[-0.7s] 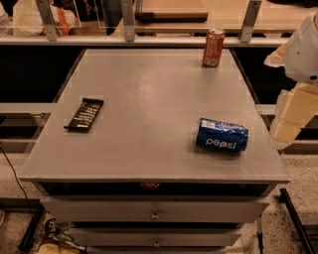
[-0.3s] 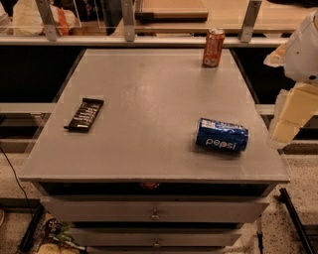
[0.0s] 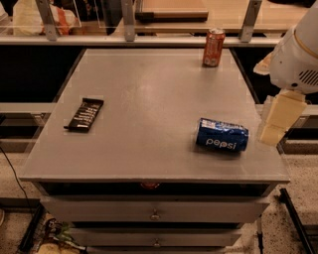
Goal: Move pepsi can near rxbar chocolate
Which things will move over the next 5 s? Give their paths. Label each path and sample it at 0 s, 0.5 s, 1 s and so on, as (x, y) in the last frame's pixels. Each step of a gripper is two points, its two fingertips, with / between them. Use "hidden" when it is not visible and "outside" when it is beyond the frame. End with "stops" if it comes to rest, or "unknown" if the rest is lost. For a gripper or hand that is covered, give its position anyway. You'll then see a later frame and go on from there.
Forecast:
blue pepsi can: (222, 135) (222, 135) (222, 135) (222, 134) (222, 129) (224, 120) (225, 116) (204, 113) (176, 108) (154, 105) (146, 104)
robot gripper: (262, 146)/(255, 70) (243, 155)/(242, 85) (231, 160)/(234, 99) (224, 157)/(228, 117) (224, 148)/(227, 120) (227, 138)/(230, 110) (228, 135)/(230, 107) (209, 132)/(211, 104) (182, 126)/(185, 99) (161, 122)/(164, 95) (153, 120)/(155, 94)

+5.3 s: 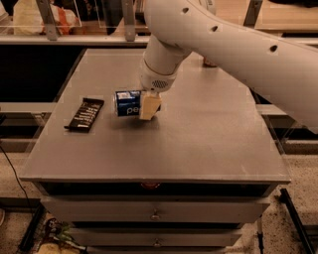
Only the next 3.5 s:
blue pepsi can: (138, 103) (130, 102) (122, 102) (117, 101) (116, 102) (115, 101) (118, 101) (118, 101)
robot gripper: (145, 118)/(147, 93) (138, 117)/(139, 93) (131, 116)/(131, 92) (125, 116)/(126, 92) (125, 116)/(125, 92) (124, 116)/(125, 92) (128, 127)/(127, 81) (139, 121)/(138, 73)

